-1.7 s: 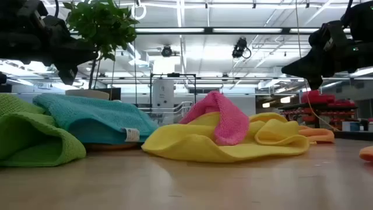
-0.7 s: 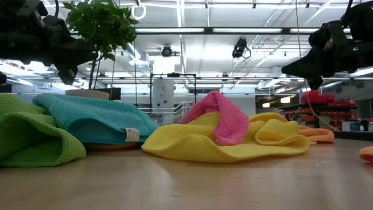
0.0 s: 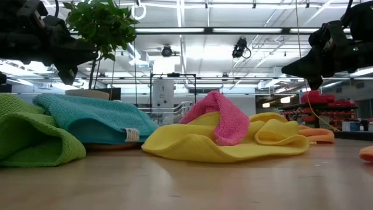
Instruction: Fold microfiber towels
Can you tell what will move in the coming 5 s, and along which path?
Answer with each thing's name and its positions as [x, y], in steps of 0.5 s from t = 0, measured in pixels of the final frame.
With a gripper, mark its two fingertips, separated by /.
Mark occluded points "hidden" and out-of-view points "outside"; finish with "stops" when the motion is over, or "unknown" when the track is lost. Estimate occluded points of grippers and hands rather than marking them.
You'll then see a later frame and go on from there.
blue towel: [96, 120] [96, 120] [96, 120] [96, 120] [96, 120] [96, 120] [96, 120] [89, 120] hidden [2, 111] [2, 111]
yellow towel: [226, 139] [226, 139] [226, 139] [226, 139] [226, 139] [226, 139] [226, 139] [214, 141] [126, 142] [77, 142] [79, 142]
pink towel: [218, 117] [218, 117] [218, 117] [218, 117] [218, 117] [218, 117] [218, 117] [187, 117] [79, 118] [30, 118] [33, 118]
bunched orange towel: [368, 153] [368, 153] [368, 153] [368, 153] [368, 153] [368, 153] [368, 153] [368, 153] [368, 153] [368, 153] [357, 150]
robot's left gripper: [98, 56]/[96, 50] [98, 56]/[96, 50] [98, 56]/[96, 50] [99, 48]/[98, 40] [101, 43]/[99, 37] [138, 51]/[138, 50] [242, 78]/[242, 78] [230, 148]/[230, 148] [86, 149]/[86, 149] [116, 89]/[116, 88] [119, 71]/[119, 70]
robot's right gripper: [281, 72]/[281, 73] [281, 72]/[281, 73] [281, 72]/[281, 73] [280, 68]/[280, 69] [276, 61]/[276, 62] [281, 72]/[282, 72] [286, 96]/[286, 96] [284, 96]/[284, 96] [269, 100]/[269, 100] outside outside

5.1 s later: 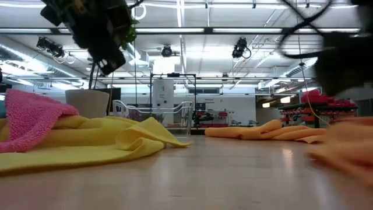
bunched orange towel: [354, 149] [220, 143] [158, 140] stops
orange towel: [270, 132] [270, 132] [270, 132] [270, 132] [270, 132] [270, 132] [270, 132] [270, 132] [272, 131] [281, 123] [309, 120]
robot's left gripper: [122, 57]/[121, 56] [117, 19]/[117, 19] [131, 22]/[130, 21] [165, 39]/[165, 38] [177, 68]/[178, 67] [177, 72]/[177, 72] [187, 57]/[187, 56] [186, 61]/[187, 59] [185, 63]/[185, 61] [188, 54]/[188, 53] [197, 38]/[197, 37]
robot's right gripper: outside [179, 132]/[179, 132] [224, 74]/[225, 77] [281, 86]/[284, 92] [283, 88]/[288, 94] [290, 114]/[298, 117] [278, 127]/[285, 128] [279, 137]/[285, 138] [288, 131]/[289, 131] [279, 91]/[279, 91] [360, 62]/[360, 62]

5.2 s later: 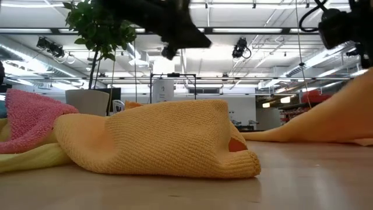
bunched orange towel: [159, 140] [159, 140] [159, 140] [159, 140] [159, 140] [162, 140] [169, 139] stops
orange towel: [323, 121] [319, 134] [318, 136] [318, 137] [311, 131] [294, 128] [283, 140] stops
robot's left gripper: [214, 48]/[215, 47] [260, 95]/[262, 93] [264, 124]/[266, 124] [267, 139]/[268, 141] [253, 128]/[253, 128] [203, 111]/[203, 111] [181, 123]/[181, 122] [176, 117]/[170, 109] [179, 135]/[176, 125] [180, 135]/[179, 127] [181, 131]/[180, 127]

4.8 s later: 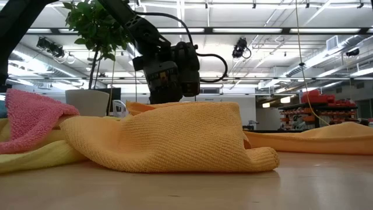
yellow towel: [76, 142] [76, 142] [76, 142] [76, 142] [76, 142] [76, 142] [76, 142] [76, 142] [75, 142] [75, 142] [68, 142]
orange towel: [283, 141] [283, 139] [263, 85] [264, 72] [275, 121] [278, 131] [279, 128] [276, 128] [274, 125] [272, 122] [262, 124]
robot's left gripper: [181, 134]/[180, 128] [185, 115]/[184, 115] [201, 26]/[201, 25] [204, 23]/[205, 22] [184, 97]/[184, 97] [177, 106]/[177, 106] [183, 103]/[183, 103] [183, 101]/[183, 101] [183, 100]/[183, 99] [145, 123]/[145, 122] [89, 104]/[89, 103]
robot's right gripper: outside outside [333, 22]/[333, 23] [309, 1]/[309, 1] [357, 89]/[357, 89] outside outside [354, 107]/[354, 107] [334, 97]/[334, 97] [338, 87]/[338, 87] [350, 81]/[351, 81]

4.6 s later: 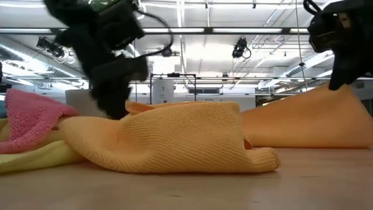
yellow towel: [75, 142] [66, 142] [58, 141] stops
pink towel: [33, 118] [27, 117] [21, 115] [17, 114] [17, 114] [17, 114] [18, 114] [21, 114] stops
bunched orange towel: [170, 139] [163, 142] [157, 145] [153, 147] [153, 147] [153, 147] [153, 147] [153, 147] [153, 147] [157, 149] [163, 151]
orange towel: [271, 121] [260, 124] [249, 128] [241, 130] [240, 132] [240, 136] [241, 136] [245, 136] [245, 136] [241, 136] [237, 135]
robot's left gripper: [128, 135]/[129, 135] [109, 89]/[109, 88] [142, 107]/[143, 107] [147, 118]/[147, 118] [145, 117]/[150, 116] [154, 114]/[158, 109] [157, 140]/[158, 139] [200, 68]/[200, 67] [168, 132]/[168, 132] [236, 84]/[236, 84] [170, 94]/[170, 94]
robot's right gripper: [333, 91]/[333, 91] [346, 80]/[346, 80] [308, 104]/[308, 104] [296, 118]/[296, 118] [294, 120]/[298, 119] [279, 96]/[290, 101] [314, 134]/[314, 134] [283, 102]/[283, 102] [333, 141]/[333, 141] [290, 112]/[290, 112] [287, 121]/[287, 121]

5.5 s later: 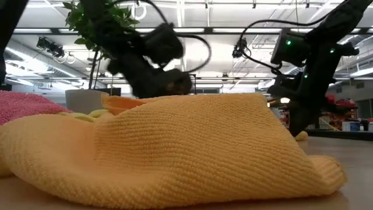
bunched orange towel: [169, 153] [176, 156] [184, 159] [186, 160] stops
robot's left gripper: [193, 142]/[193, 142] [249, 92]/[250, 92] [179, 113]/[179, 112] [167, 130]/[177, 119] [178, 146]/[192, 132] [180, 143]/[181, 142] stops
robot's right gripper: [293, 136]/[293, 136] [284, 113]/[284, 113] [281, 106]/[281, 106] [287, 106]/[287, 106] [285, 106]/[286, 106] [261, 98]/[263, 98] [248, 117]/[254, 119] [247, 130]/[252, 132] [246, 129]/[247, 129] stops

